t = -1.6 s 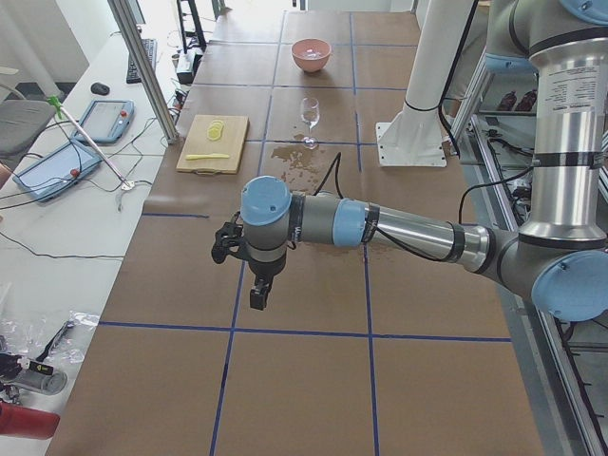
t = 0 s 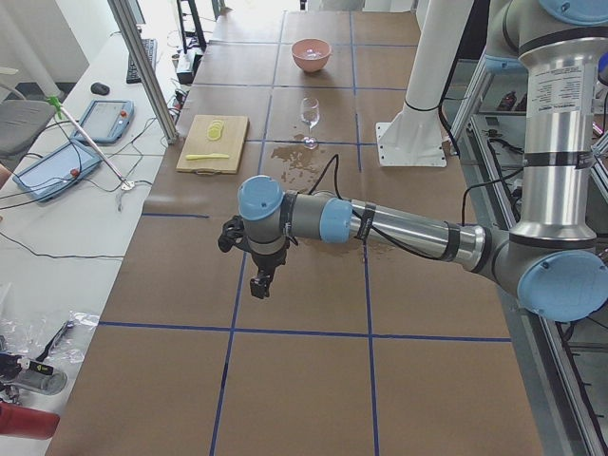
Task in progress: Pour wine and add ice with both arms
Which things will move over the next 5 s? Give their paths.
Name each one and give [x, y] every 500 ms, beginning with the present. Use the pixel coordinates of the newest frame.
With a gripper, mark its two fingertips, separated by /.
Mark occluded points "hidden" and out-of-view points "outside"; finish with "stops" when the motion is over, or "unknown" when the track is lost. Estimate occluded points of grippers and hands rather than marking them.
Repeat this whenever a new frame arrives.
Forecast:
robot's left gripper: [267, 295]/[282, 266] [256, 262]/[274, 235] [264, 218]/[280, 195] [295, 199]/[307, 179] [317, 206]/[322, 187] [328, 211]/[330, 190] [327, 226]/[328, 206] [323, 222]/[324, 203] [317, 224]/[318, 205] [314, 228]/[314, 208] [305, 235]/[305, 216]

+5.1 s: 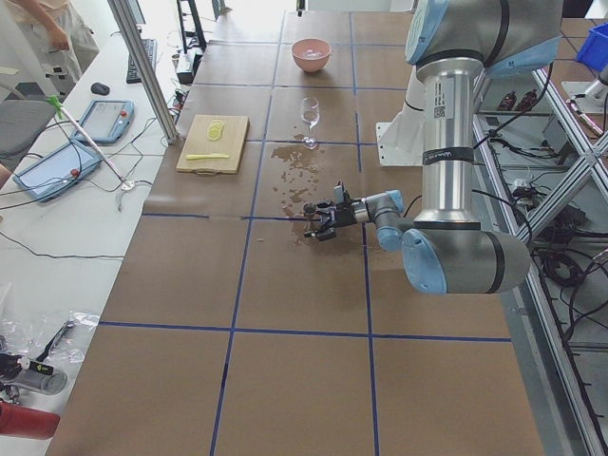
small steel jigger: [310, 218] [310, 218] [310, 218] [309, 205] [307, 179] [306, 153] [305, 130] [306, 115] [307, 110] [307, 106] [306, 104]
robot's left gripper: [305, 235]/[304, 216] [303, 233]/[303, 216] [302, 228]/[302, 218] [301, 218]/[301, 214] [298, 196]/[299, 191] [295, 161]/[297, 157] [296, 132]/[298, 129] [297, 116]/[298, 115] [297, 111]/[299, 110] stops

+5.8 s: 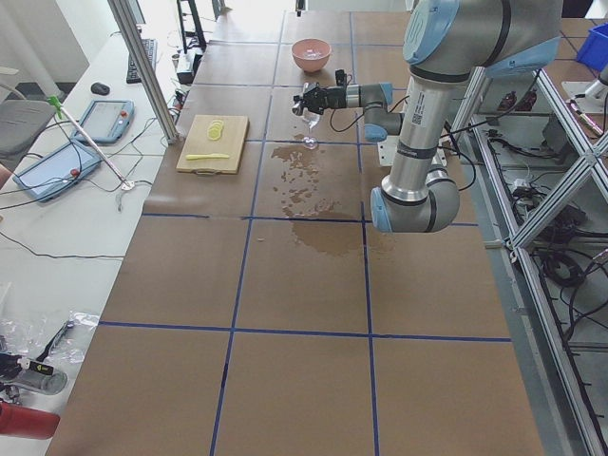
small steel jigger: [306, 100] [305, 98] [305, 96] [303, 114] [301, 139] [300, 163] [302, 184] [308, 182] [313, 191] [319, 200] [320, 222]
robot's left gripper: [294, 101]/[296, 105] [293, 98]/[294, 103] [293, 93]/[294, 98] [291, 88]/[291, 94] [289, 119]/[290, 123] [289, 165]/[290, 168] [291, 184]/[291, 187] [297, 177]/[298, 177] [306, 167]/[307, 167] [310, 194]/[311, 194] [308, 228]/[309, 229]

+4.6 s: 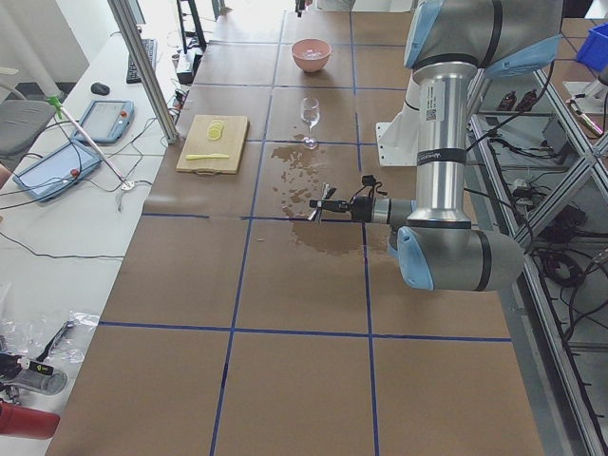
small steel jigger: [321, 203] [320, 229] [319, 256] [329, 260] [343, 256] [362, 243] [379, 224] [382, 211] [371, 214] [361, 216] [358, 219]
robot's left gripper: [310, 203]/[311, 203] [307, 238]/[308, 240] [306, 260]/[308, 263] [307, 259]/[307, 264] [332, 256]/[334, 257] [354, 247]/[356, 246] [372, 229]/[373, 226] [373, 218]/[375, 215] [362, 221]/[363, 217] [353, 224]/[353, 219] [349, 229]/[348, 224]

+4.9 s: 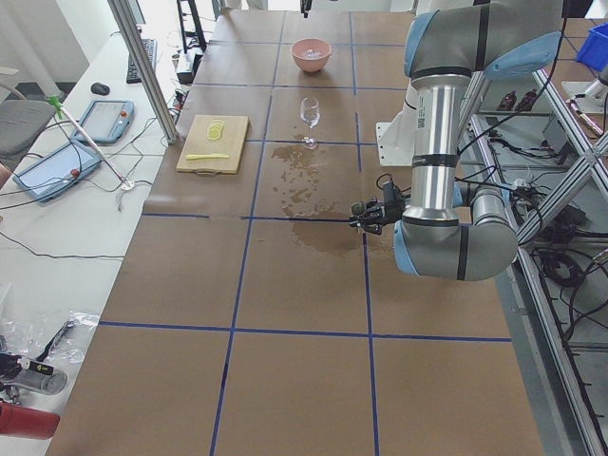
robot's left gripper: [349, 227]/[349, 222] [347, 234]/[346, 229] [348, 233]/[348, 228] [349, 235]/[348, 230] [350, 236]/[349, 229] [355, 234]/[353, 213] [356, 224]/[356, 204] [355, 226]/[355, 207] [354, 230]/[354, 210] [346, 229]/[345, 208] [337, 227]/[334, 205]

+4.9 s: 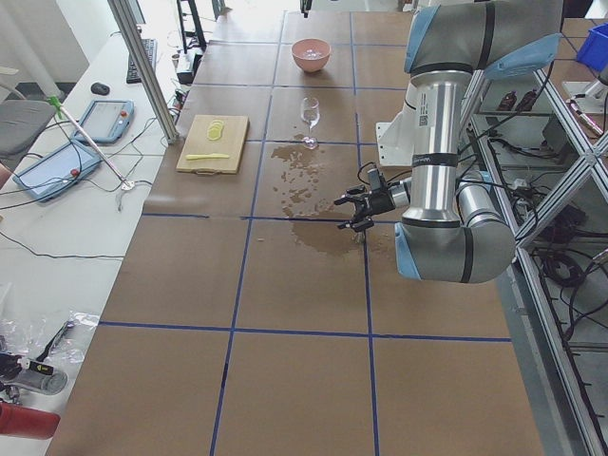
robot's left gripper: [338, 227]/[335, 205] [330, 217]/[326, 194] [324, 172]/[319, 150] [307, 144]/[300, 121] [281, 110]/[271, 84] [268, 84]/[254, 58] [262, 46]/[245, 28] [246, 11]/[228, 7] outside [97, 15]/[118, 26] [103, 137]/[134, 132]

